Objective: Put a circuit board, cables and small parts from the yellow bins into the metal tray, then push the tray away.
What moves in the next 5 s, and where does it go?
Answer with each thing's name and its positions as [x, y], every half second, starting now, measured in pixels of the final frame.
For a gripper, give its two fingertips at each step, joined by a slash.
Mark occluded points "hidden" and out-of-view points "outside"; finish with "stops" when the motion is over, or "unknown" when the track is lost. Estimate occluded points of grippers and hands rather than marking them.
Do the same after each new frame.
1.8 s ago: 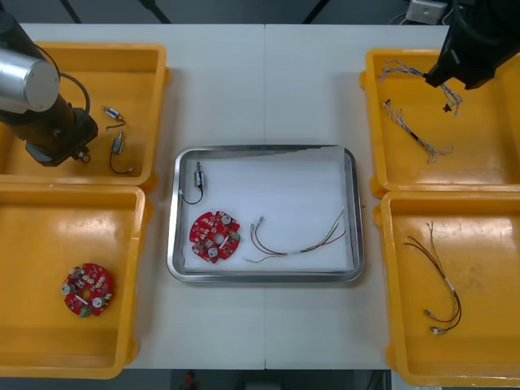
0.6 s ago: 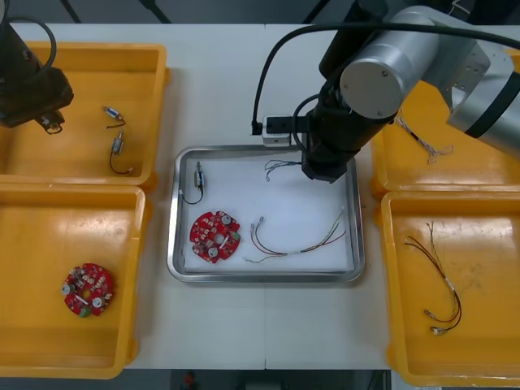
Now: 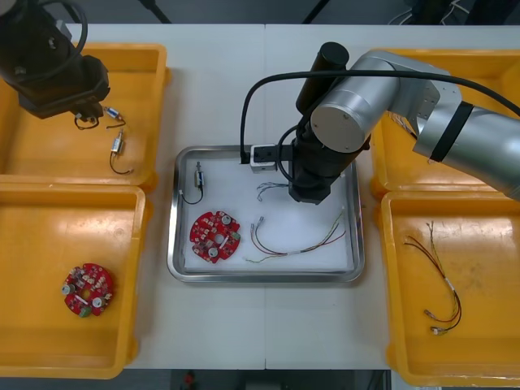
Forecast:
small silver solenoid with black lead: [86, 119] [92, 120] [92, 120] [92, 120] [92, 120] [92, 120] [92, 120] [91, 122] [95, 125] [138, 128] [184, 154]
left gripper: [83, 119]/[101, 115] [89, 119]/[107, 115] [89, 119]/[107, 115] [89, 119]/[107, 115] [89, 119]/[107, 115] [89, 119]/[107, 115] [89, 119]/[107, 115] [89, 121]/[107, 117] [93, 125]/[110, 120] [134, 128]/[151, 123] [177, 153]/[193, 148]
right gripper: [296, 189]/[297, 183] [293, 193]/[296, 176] [316, 175]/[318, 153] [375, 160]/[382, 136] [438, 163]/[450, 136] [490, 181]/[503, 152] [509, 195]/[518, 166] [513, 198]/[518, 169] stops

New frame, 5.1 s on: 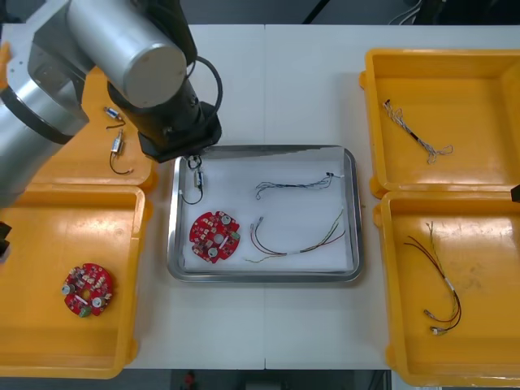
small silver solenoid with black lead: [193, 160] [214, 176] [220, 187] [222, 191] stops
left gripper: [185, 158]/[201, 154] [207, 176]/[220, 171] [214, 185]/[227, 181] [215, 190]/[228, 186] [214, 192]/[229, 187] [203, 186]/[228, 178] [152, 152]/[187, 142] [55, 127]/[96, 123] [17, 153]/[53, 153] [4, 183]/[27, 183] [0, 204]/[13, 205]
right gripper: [513, 198]/[518, 169] [513, 198]/[518, 169] [513, 198]/[518, 169] [513, 198]/[518, 169] [513, 198]/[518, 169] [513, 198]/[518, 169] [512, 199]/[518, 170] [506, 203]/[516, 174] [445, 214]/[454, 186] [381, 242]/[382, 217] [316, 263]/[316, 241]

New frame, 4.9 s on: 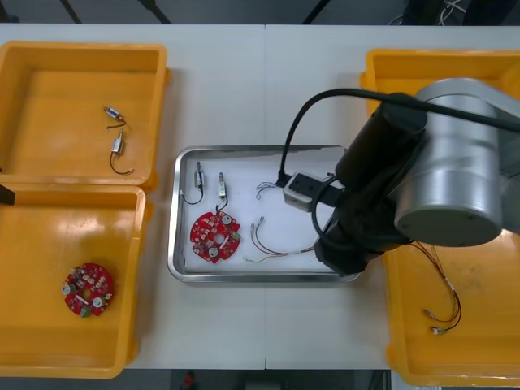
gray wire bundle: [297, 184] [297, 184] [297, 184] [298, 186] [295, 178] [288, 154] [286, 126] [287, 97] [289, 73] [292, 58] [292, 58]
small silver solenoid with black lead: [222, 192] [222, 192] [222, 192] [222, 193] [220, 185] [215, 161] [215, 132] [217, 100] [221, 75] [225, 58] [227, 58]
small silver solenoid with black lead: [197, 182] [197, 182] [197, 182] [197, 183] [195, 176] [190, 155] [191, 126] [195, 94] [199, 70] [203, 53] [205, 53]
round red circuit board: [214, 236] [214, 236] [214, 236] [214, 238] [213, 229] [209, 204] [209, 173] [210, 137] [213, 110] [218, 93] [220, 95]
multicolored cable harness: [295, 242] [295, 242] [295, 242] [295, 244] [293, 234] [288, 207] [286, 176] [285, 143] [286, 117] [288, 101] [290, 101]
metal tray with white liner: [266, 214] [266, 214] [266, 214] [266, 216] [264, 206] [259, 180] [257, 150] [257, 118] [259, 92] [263, 76] [265, 76]
right gripper: [322, 259]/[322, 237] [292, 277]/[292, 257] [270, 291]/[270, 271] [266, 289]/[266, 277] [264, 275]/[264, 268] [261, 246]/[261, 239] [258, 212]/[258, 205] [257, 175]/[257, 168] [258, 147]/[258, 139] [261, 128]/[262, 120] [263, 133]/[264, 121]

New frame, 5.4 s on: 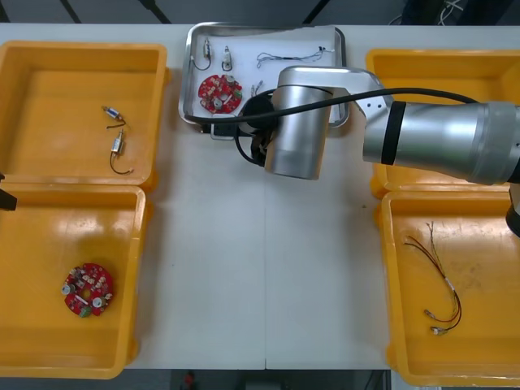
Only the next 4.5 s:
right gripper: [261, 144]/[262, 125] [278, 148]/[281, 126] [341, 158]/[340, 136] [414, 170]/[409, 150] [463, 170]/[474, 144] [494, 187]/[509, 158] [500, 189]/[515, 161] [483, 202]/[495, 175] stops

